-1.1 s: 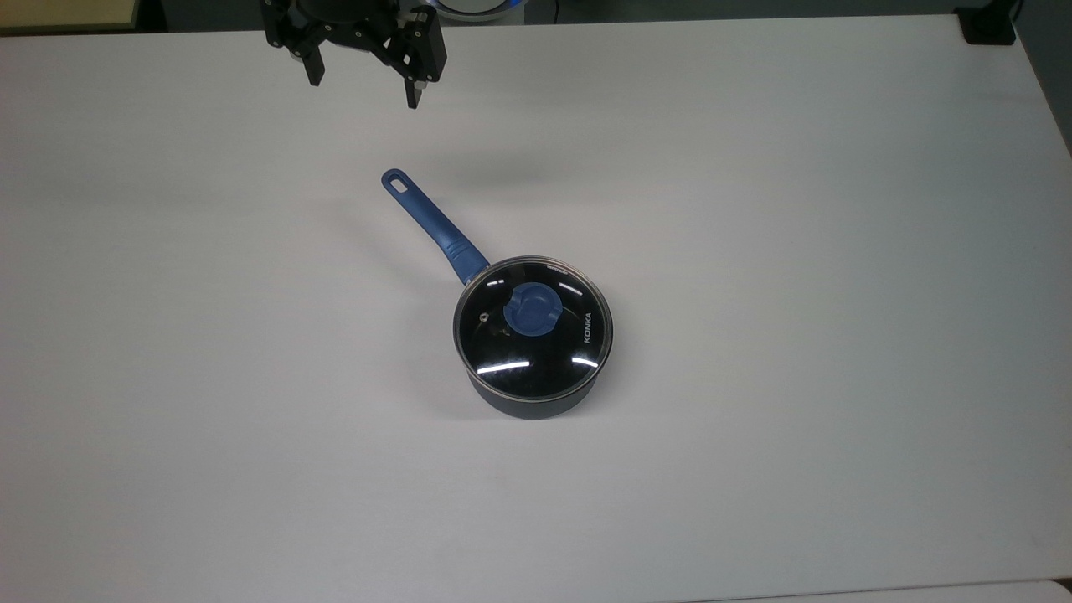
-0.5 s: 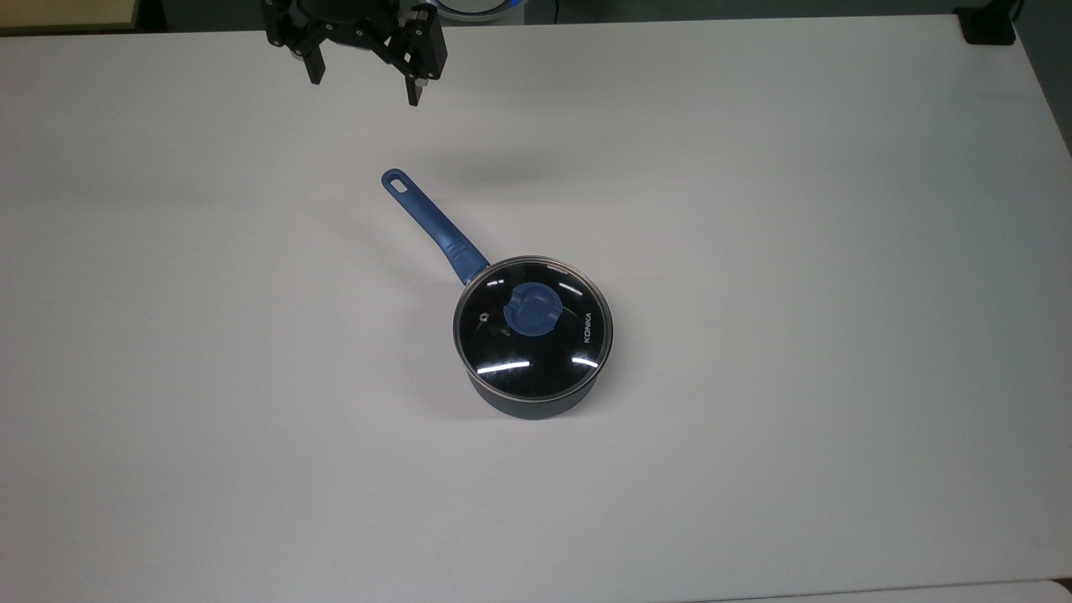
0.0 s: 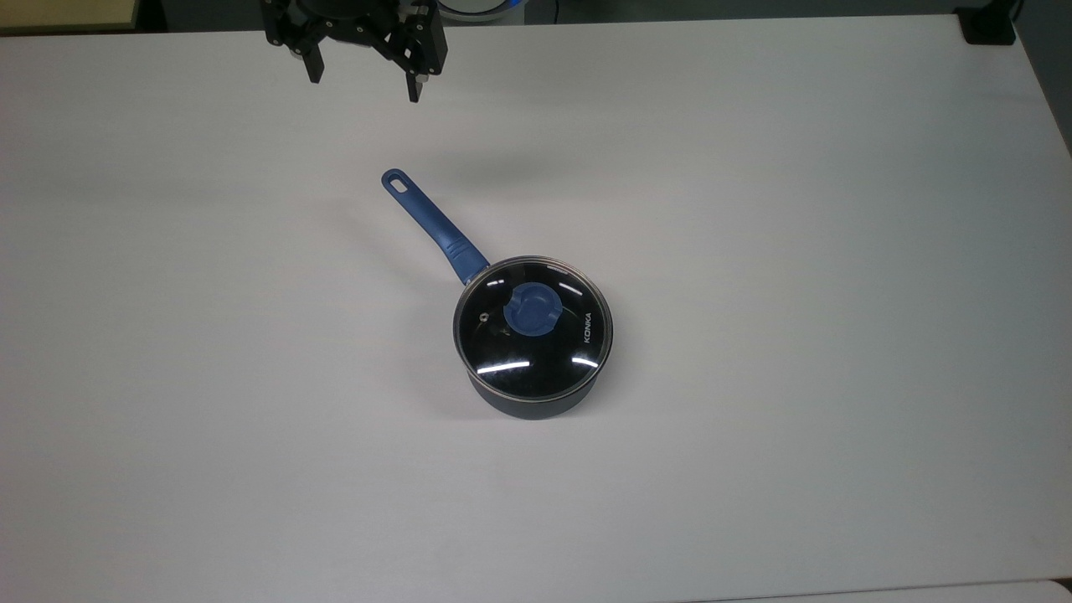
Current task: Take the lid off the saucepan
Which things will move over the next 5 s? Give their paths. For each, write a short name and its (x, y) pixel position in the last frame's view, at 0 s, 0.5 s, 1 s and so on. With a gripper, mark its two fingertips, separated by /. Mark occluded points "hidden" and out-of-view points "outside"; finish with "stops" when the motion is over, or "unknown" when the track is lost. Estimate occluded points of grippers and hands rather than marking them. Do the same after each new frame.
glass lid with blue knob: (533, 327) (533, 327) (533, 327) (534, 328) (539, 330) (543, 327) (548, 280) (604, 211) (643, 159) (642, 179) (638, 191)
black robot gripper: (315, 80)/(414, 101) (348, 124)/(444, 148) (486, 238)/(571, 271) (506, 307)/(589, 340) (512, 309)/(578, 333) (517, 307)/(568, 322) (515, 260)/(577, 278) (576, 201)/(638, 212) (624, 153)/(680, 157) (626, 177)/(677, 181) (623, 186)/(673, 190)

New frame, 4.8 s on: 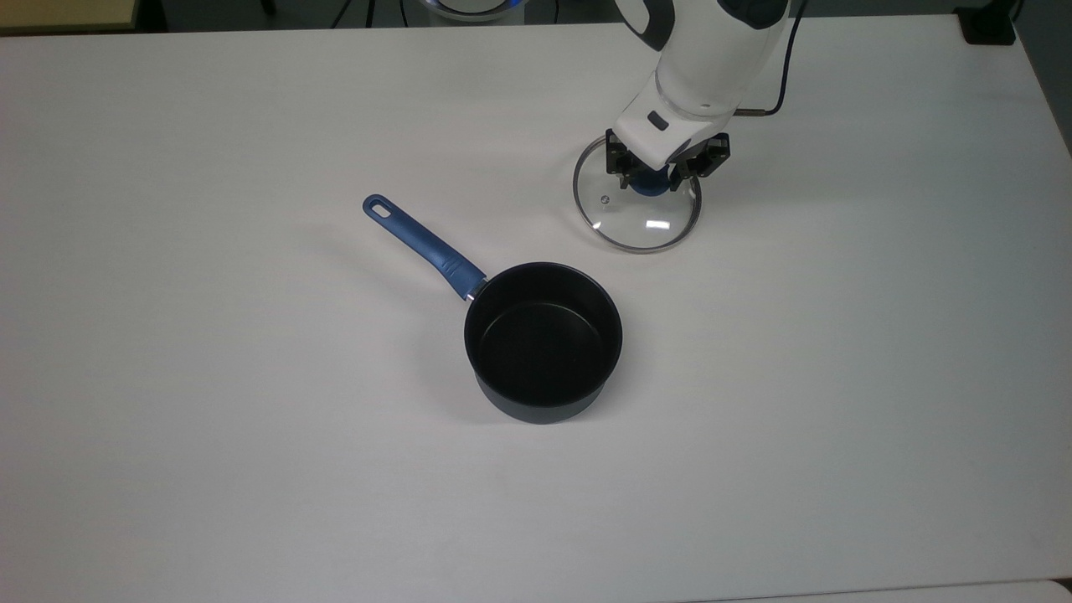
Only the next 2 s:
black robot gripper: (623, 186)/(673, 191) (621, 186)/(672, 189) (618, 195)/(667, 199) (605, 195)/(681, 199) (591, 173)/(675, 183)

